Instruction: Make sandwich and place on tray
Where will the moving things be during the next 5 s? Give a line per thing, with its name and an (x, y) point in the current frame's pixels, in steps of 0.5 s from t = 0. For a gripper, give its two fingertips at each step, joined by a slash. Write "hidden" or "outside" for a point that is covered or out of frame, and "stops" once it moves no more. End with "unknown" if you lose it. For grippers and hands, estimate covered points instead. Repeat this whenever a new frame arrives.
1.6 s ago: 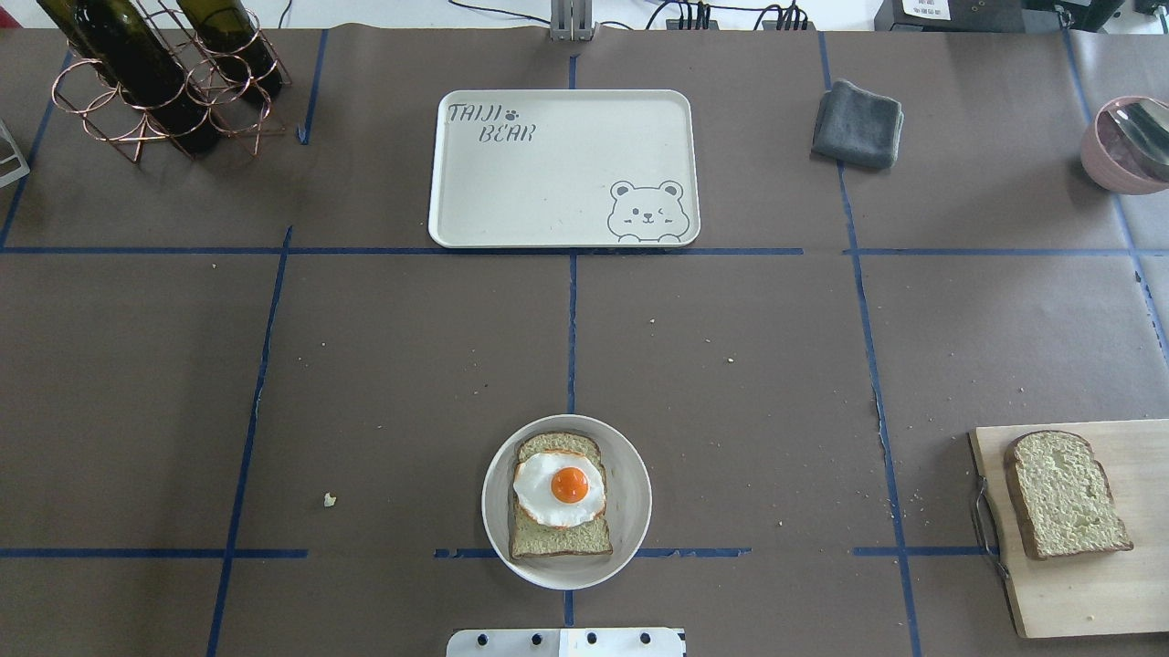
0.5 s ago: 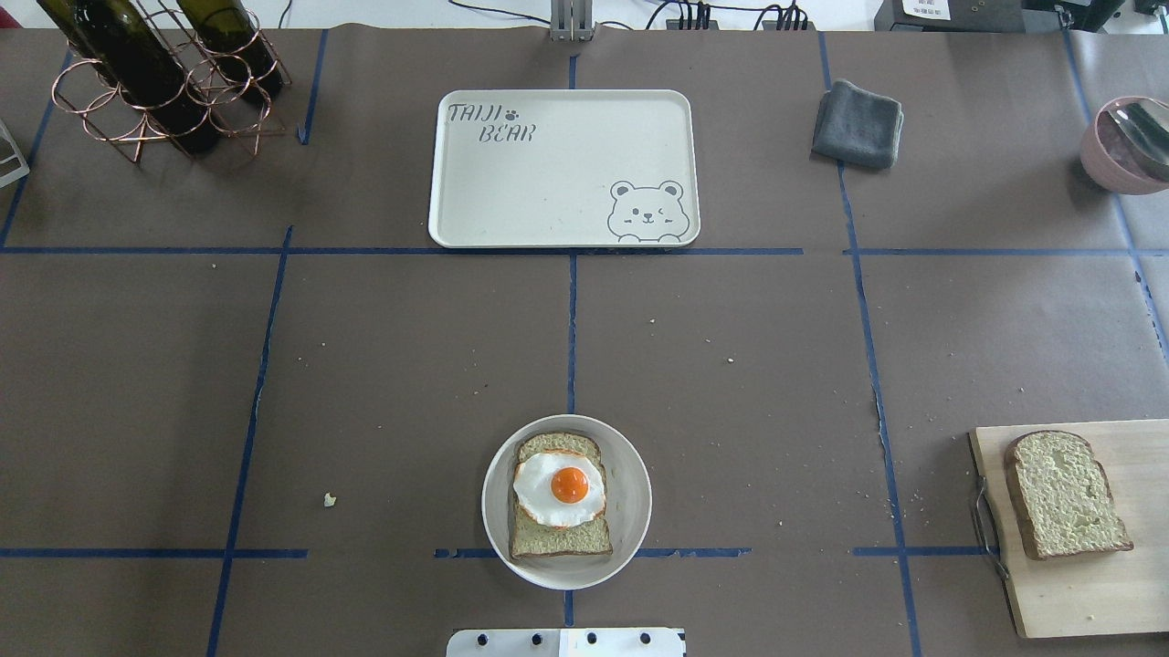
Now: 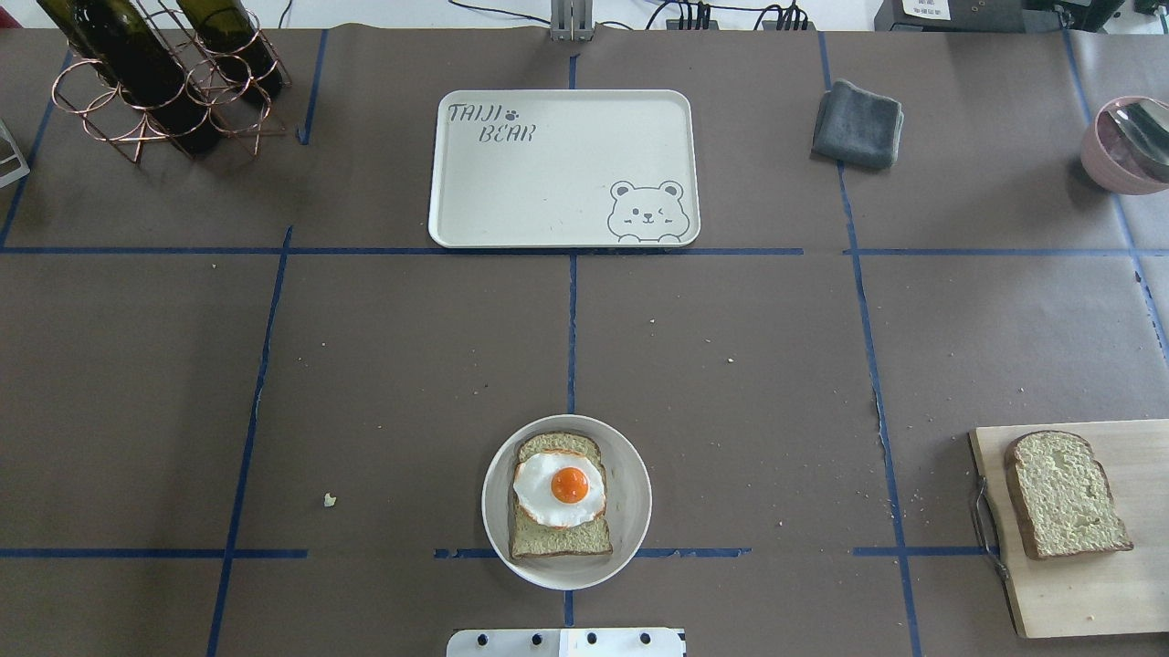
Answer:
bread slice: (1065, 495) (1065, 495) (1065, 495) (1065, 495) (1063, 496) (1060, 502) (1027, 502) (886, 473) (745, 444) (612, 433) (569, 465)
robot's right gripper: outside (1121, 413)/outside (1086, 442)/(1129, 440) (1065, 454)/(1099, 450) (1064, 459)/(1091, 455) (1076, 461)/(1080, 460) (1086, 460)/(1088, 460) (1003, 395)/(1004, 395) (809, 338)/(811, 339) (638, 395)/(641, 395) (586, 436)/(589, 436)

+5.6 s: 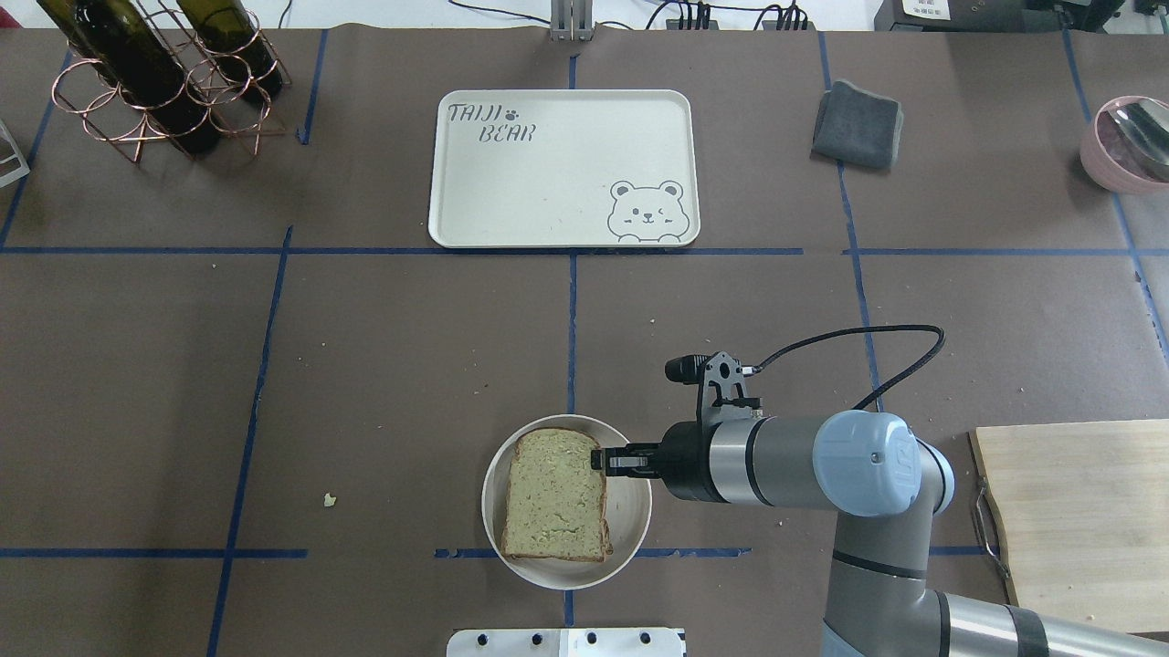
robot's left gripper: outside outside outside outside outside outside outside/(18, 210) (171, 276)/(220, 305) (309, 378)/(368, 384) (425, 458)/(478, 450) (467, 477)/(483, 474)
robot's right gripper: (593, 460)/(596, 460) (596, 458)/(599, 458) (608, 414)/(649, 415) (709, 324)/(773, 329) (887, 306)/(955, 290) (1136, 328)/outside outside outside outside stops

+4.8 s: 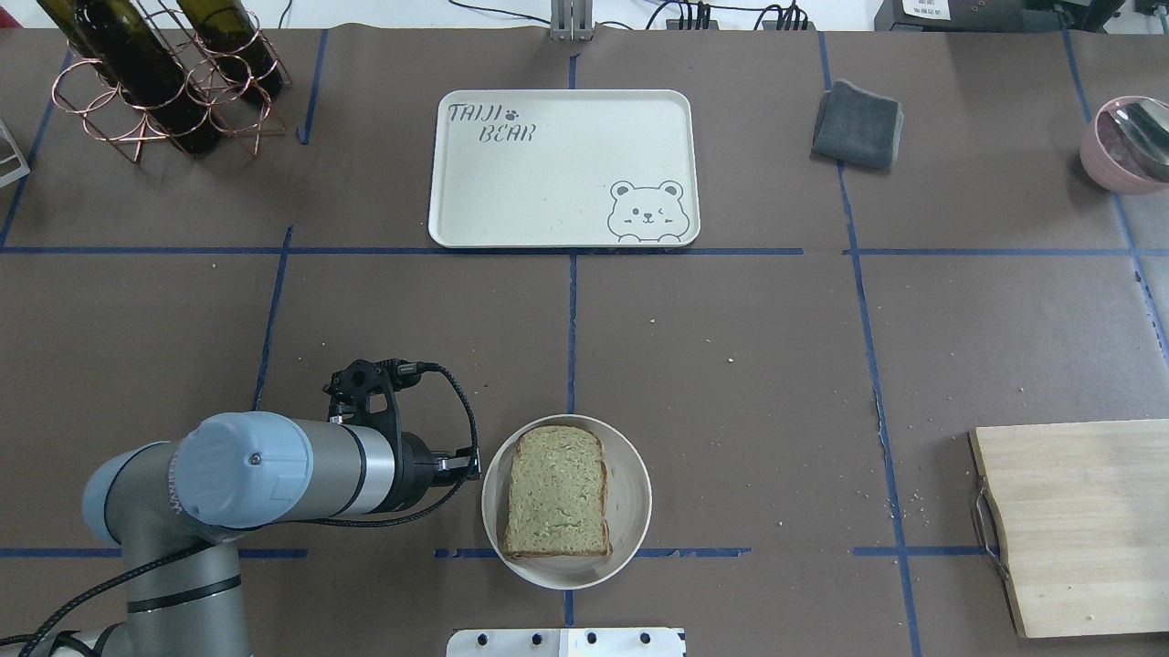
bread slice: (557, 493) (557, 493) (557, 493) (561, 493) (564, 455) (564, 370) (555, 216) (558, 135) (560, 126) (564, 131) (568, 137)
round white plate: (566, 502) (566, 502) (566, 502) (570, 502) (574, 465) (574, 381) (557, 221) (557, 138) (558, 129) (562, 137) (566, 145)
bread slice: hidden hidden hidden hidden hidden (568, 361) (556, 224) (558, 143) (560, 133) (565, 139) (570, 145)
robot's left gripper: (454, 472)/(481, 467) (476, 487)/(492, 484) (483, 502)/(499, 500) (489, 506)/(497, 505) (503, 501)/(505, 501) (499, 408)/(501, 407) (480, 231)/(483, 230) (486, 135)/(489, 134) (497, 134)/(500, 134) (491, 134)/(528, 130) (431, 113)/(494, 110)

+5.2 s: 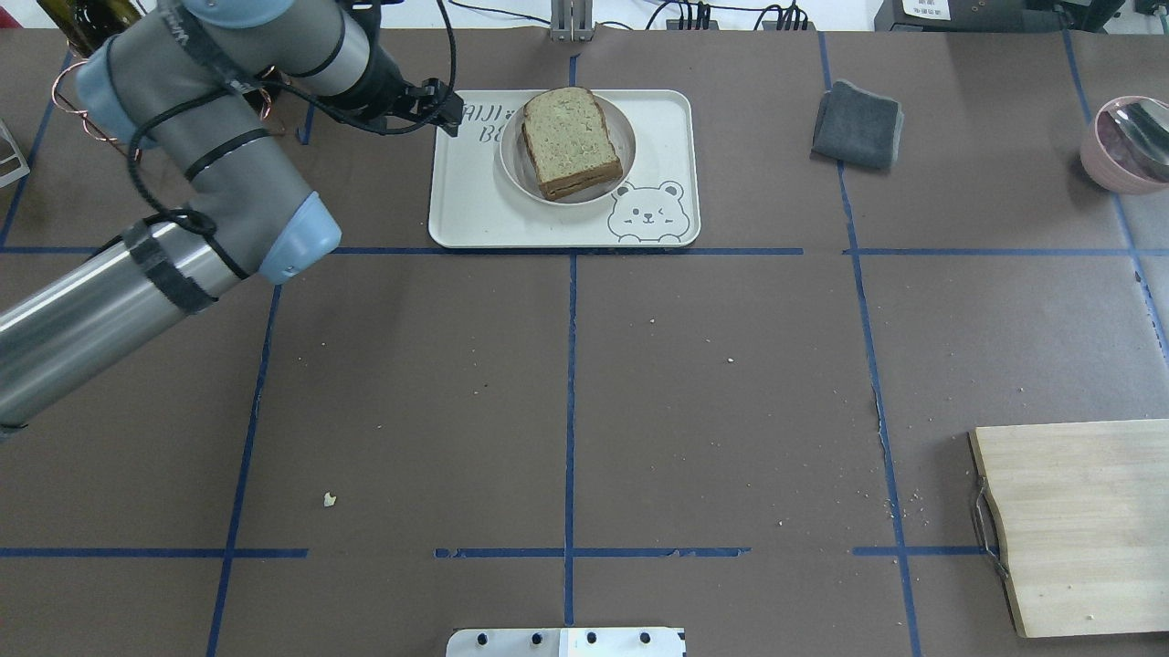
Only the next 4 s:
robot's left gripper: (383, 128)/(448, 132) (172, 144)/(242, 175) outside outside outside outside stops

